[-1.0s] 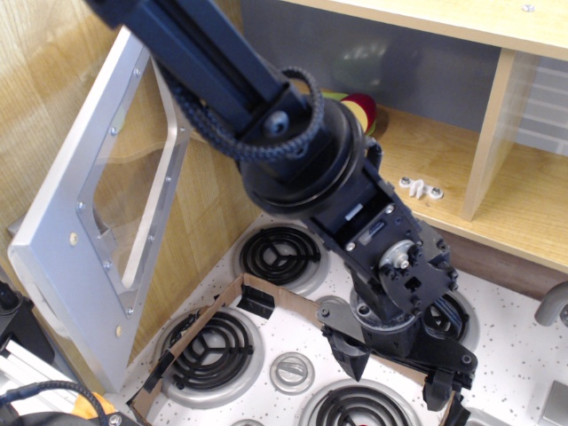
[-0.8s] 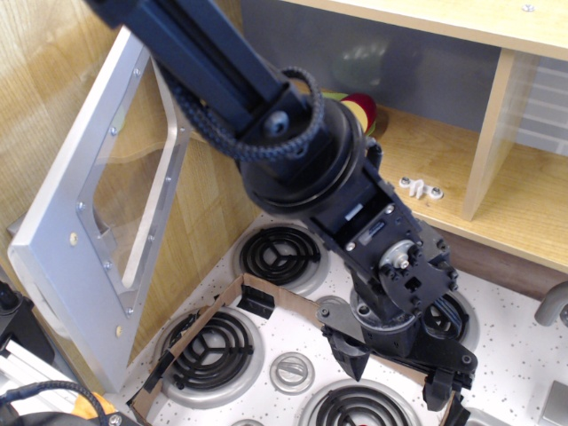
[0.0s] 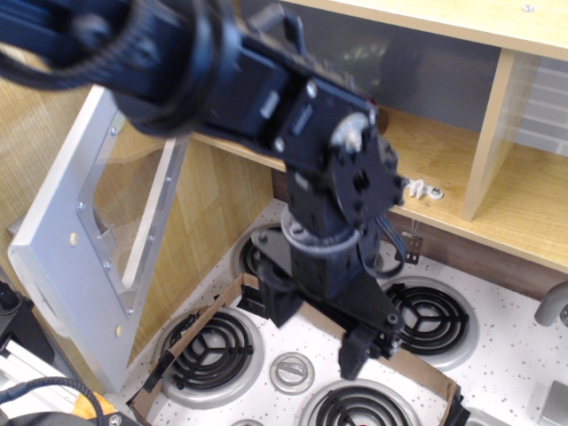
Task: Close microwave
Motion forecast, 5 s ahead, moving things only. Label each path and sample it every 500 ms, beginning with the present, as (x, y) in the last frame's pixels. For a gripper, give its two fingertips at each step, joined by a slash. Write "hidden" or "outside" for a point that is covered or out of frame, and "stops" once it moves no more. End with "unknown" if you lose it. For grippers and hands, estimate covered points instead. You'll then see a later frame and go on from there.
gray microwave door: (114, 188) (114, 188) (114, 188) (114, 188) (114, 188) (118, 188) (138, 187) (169, 183) (234, 169) (275, 150) (298, 139)
black robot gripper: (279, 325)/(348, 378) (230, 255)/(280, 331) (166, 194)/(190, 285) (108, 166)/(115, 259) (57, 136)/(53, 225) (13, 117)/(2, 204) (0, 144)/(0, 233) (35, 163)/(24, 252) (138, 172)/(146, 250) (217, 161)/(234, 232) (278, 138)/(300, 202)

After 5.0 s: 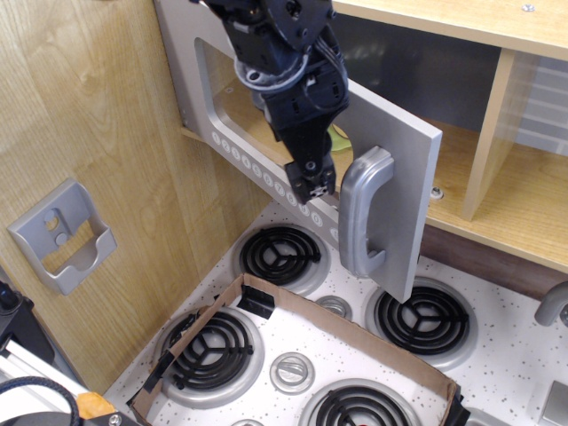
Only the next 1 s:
gray microwave door: (298, 139) (327, 113) (334, 106)
black robot gripper: (278, 138)/(300, 202) (332, 113)/(353, 175) (361, 105)/(379, 165)

